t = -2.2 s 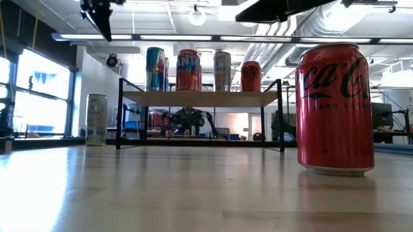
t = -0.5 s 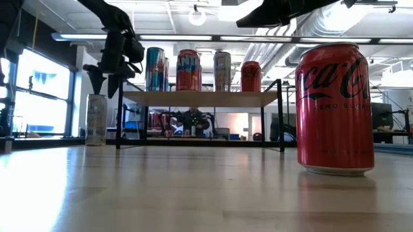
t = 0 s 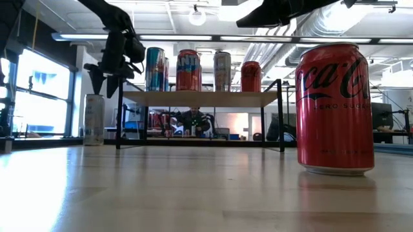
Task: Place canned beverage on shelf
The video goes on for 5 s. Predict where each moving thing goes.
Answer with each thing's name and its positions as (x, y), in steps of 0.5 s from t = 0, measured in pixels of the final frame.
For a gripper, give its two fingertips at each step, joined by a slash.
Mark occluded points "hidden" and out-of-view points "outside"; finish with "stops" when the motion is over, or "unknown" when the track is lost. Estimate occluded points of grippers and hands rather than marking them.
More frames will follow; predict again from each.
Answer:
robot's left gripper: (97, 94)/(108, 97) (94, 95)/(105, 98) (93, 96)/(103, 100) (92, 98)/(99, 102) (93, 95)/(98, 97) (94, 90)/(102, 94) (96, 92)/(107, 96) (95, 95)/(104, 99) (98, 93)/(103, 97) (94, 93)/(96, 96) (93, 94)/(97, 99)

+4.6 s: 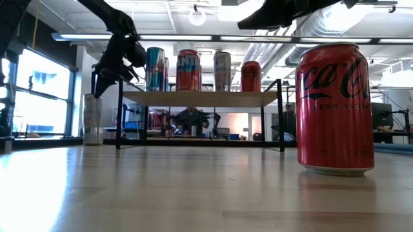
slim white Celsius can: (93, 120) (93, 120) (96, 120) (96, 120) (96, 120) (96, 120) (96, 120) (96, 120) (94, 120) (94, 119) (79, 127)
robot's left gripper: (93, 93)/(96, 97) (94, 94)/(97, 98) (101, 88)/(107, 90) (100, 91)/(108, 94) (104, 93)/(112, 94) (100, 92)/(109, 94) (98, 94)/(108, 97) (96, 96)/(105, 100) (94, 97)/(101, 102) (102, 101)/(108, 103) (101, 101)/(104, 102)

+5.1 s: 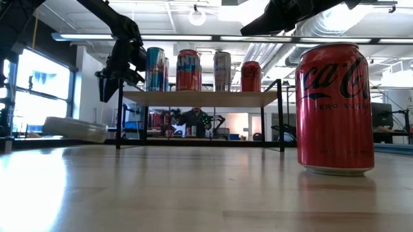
slim white Celsius can: (75, 130) (99, 136) (108, 137) (108, 137) (108, 137) (109, 137) (104, 136) (89, 132) (76, 130) (74, 137) (86, 138)
robot's left gripper: (102, 100)/(104, 101) (110, 80)/(110, 80) (103, 68)/(103, 68) (80, 95)/(81, 95) (77, 116)/(89, 117) (88, 127)/(102, 127) (91, 135)/(104, 135) (74, 132)/(84, 131) (50, 106)/(57, 102) (71, 74)/(71, 71) (52, 70)/(52, 70)
robot's right gripper: (241, 33)/(241, 33) (242, 34)/(242, 34) (242, 34)/(242, 34) (242, 28)/(242, 28) (242, 28)/(242, 28) (242, 28)/(242, 28) (242, 28)/(242, 28) (242, 28)/(242, 28) (242, 27)/(242, 27) (242, 28)/(242, 28) (226, 67)/(226, 67)

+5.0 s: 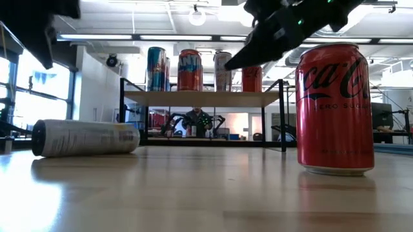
slim white Celsius can: (86, 138) (96, 139) (110, 139) (120, 139) (132, 139) (136, 140) (136, 131) (166, 77) (204, 23) (231, 43) (227, 61)
robot's left gripper: (52, 70)/(52, 70) (9, 84)/(9, 84) (5, 108)/(5, 108) (11, 127)/(11, 127) (21, 128)/(21, 128) (23, 126)/(23, 126) (36, 120)/(36, 120) (28, 117)/(28, 117) (24, 108)/(24, 108) (40, 103)/(40, 103) (42, 102)/(42, 102)
robot's right gripper: (226, 67)/(226, 67) (201, 85)/(201, 85) (165, 77)/(164, 78) (140, 92)/(141, 92) (116, 129)/(110, 119) (113, 149)/(110, 140) (107, 143)/(108, 136) (124, 55)/(127, 57) outside (228, 19)/(231, 26) (220, 44)/(225, 50)

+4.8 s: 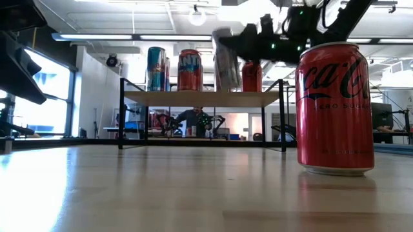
slim white Celsius can: (226, 60) (227, 64) (229, 66) (232, 66) stops
robot's left gripper: (42, 102)/(42, 102) (42, 101)/(42, 101) (38, 101)/(38, 101) (37, 100)/(37, 100) (37, 100)/(37, 100) (37, 100)/(37, 100) (37, 100)/(37, 100) (36, 100)/(36, 100) (34, 101)/(34, 101) stops
robot's right gripper: (221, 38)/(225, 44) (220, 49)/(226, 55) (220, 50)/(227, 57) (225, 58)/(233, 63) (225, 60)/(233, 64) (222, 57)/(230, 61) (223, 57)/(233, 62) (223, 61)/(233, 63) (223, 61)/(233, 63) (222, 59)/(231, 63) (221, 58)/(232, 64)

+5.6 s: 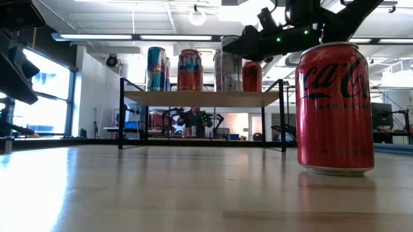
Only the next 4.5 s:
robot's left gripper: (32, 102)/(32, 102) (29, 103)/(29, 103) (28, 95)/(28, 95) (28, 95)/(28, 95) (34, 93)/(34, 93) (43, 93)/(43, 93) (45, 93)/(45, 93) (48, 93)/(47, 93) stops
robot's right gripper: (223, 49)/(233, 54) (229, 47)/(238, 52) (230, 57)/(239, 60) (244, 64)/(252, 61) (236, 64)/(237, 64) (239, 71)/(239, 71) (235, 66)/(235, 66) (239, 57)/(239, 57) (240, 51)/(240, 51) (228, 37)/(228, 37)

